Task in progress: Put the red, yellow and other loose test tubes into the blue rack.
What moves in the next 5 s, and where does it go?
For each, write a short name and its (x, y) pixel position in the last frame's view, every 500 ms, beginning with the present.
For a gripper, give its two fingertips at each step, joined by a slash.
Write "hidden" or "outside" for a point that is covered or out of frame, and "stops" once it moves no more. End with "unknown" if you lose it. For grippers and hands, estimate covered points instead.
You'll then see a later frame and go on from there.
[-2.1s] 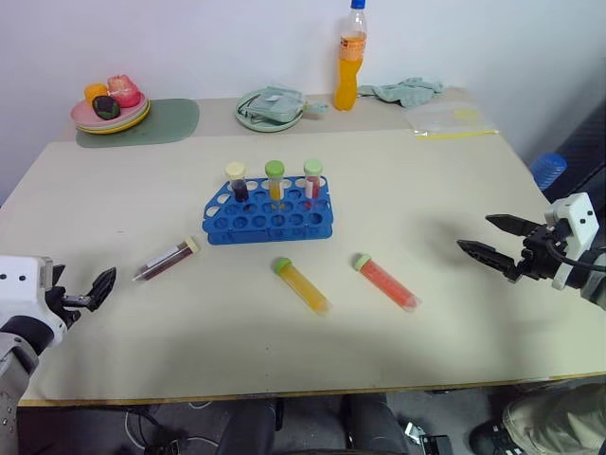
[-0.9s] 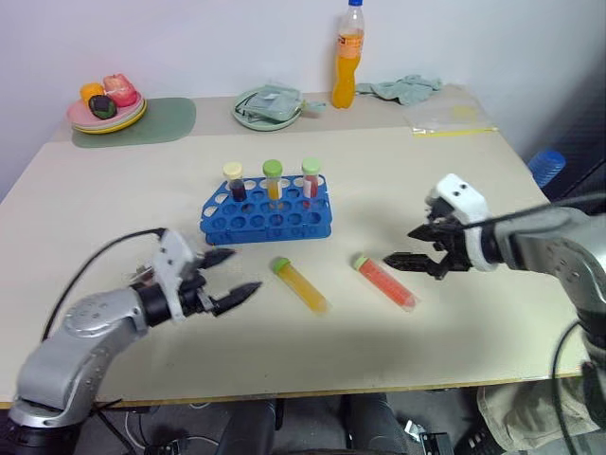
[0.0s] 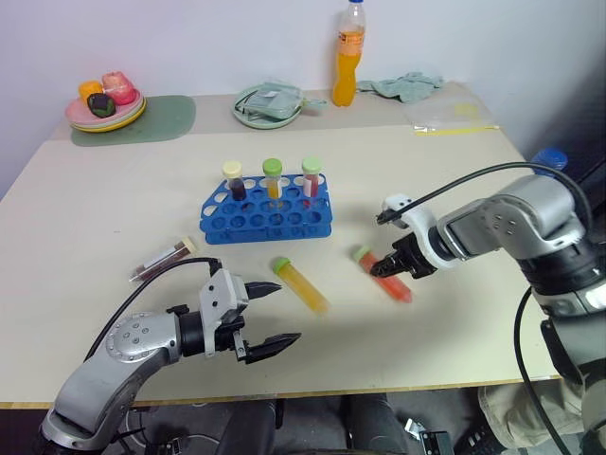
red test tube with pale green cap: (383, 275) (328, 173) (314, 188) (309, 198) (313, 208) (313, 207) (311, 207) (311, 207) (303, 208) hidden (305, 204)
yellow test tube with green cap: (300, 285) (298, 285) (298, 285) (299, 285) (301, 285) (300, 285) (297, 285) (295, 282) (266, 208) (253, 193) (261, 195)
left gripper: (282, 287)/(302, 334) (209, 221)/(243, 242) (221, 224)/(255, 244) (227, 227)/(261, 246) (224, 231)/(255, 252) (206, 250)/(235, 278) (216, 280)/(241, 311) (218, 283)/(241, 317) (199, 246)/(233, 266) (186, 246)/(222, 261) (187, 240)/(223, 256)
right gripper: (382, 263)/(370, 273) (335, 158)/(317, 168) (322, 176)/(305, 183) (318, 182)/(298, 191) (328, 183)/(296, 205) (317, 240)/(293, 263) (305, 267)/(280, 287) (294, 265)/(286, 280) (273, 200)/(257, 212) (259, 183)/(243, 193) (264, 178)/(245, 189)

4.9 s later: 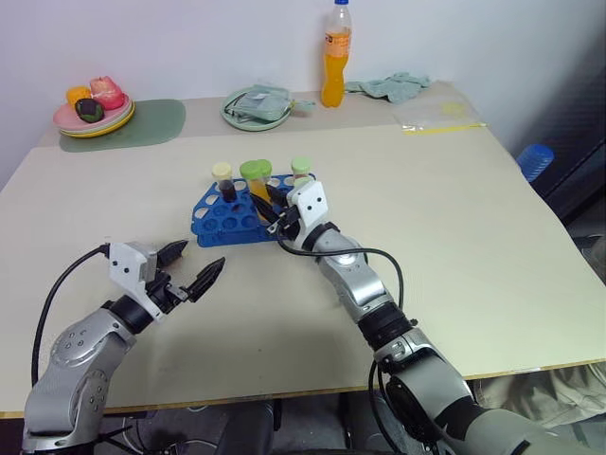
yellow test tube with green cap: (259, 193) (265, 203) (269, 209) (268, 209) (267, 209) (273, 209) stops
dark brown test tube with cream cap: (155, 263) (155, 262) (155, 262) (155, 263) (155, 253) (165, 204) (213, 182) (235, 192) (238, 194) (237, 203) (232, 210)
left gripper: (188, 241)/(225, 257) (179, 238)/(216, 253) (163, 225)/(198, 243) (145, 230)/(171, 252) (163, 243)/(174, 258) (165, 195)/(180, 206) (206, 174)/(224, 179) (224, 182)/(244, 185) (226, 185)/(247, 190) (221, 195)/(245, 200) (184, 205)/(226, 217)
right gripper: (265, 184)/(249, 192) (260, 154)/(228, 176) (254, 143)/(215, 177) (290, 186)/(265, 230) (298, 214)/(279, 258) (306, 221)/(285, 259) (312, 224)/(289, 258) (315, 226)/(290, 259) (315, 226)/(290, 259) (319, 224)/(293, 256) (355, 214)/(329, 247)

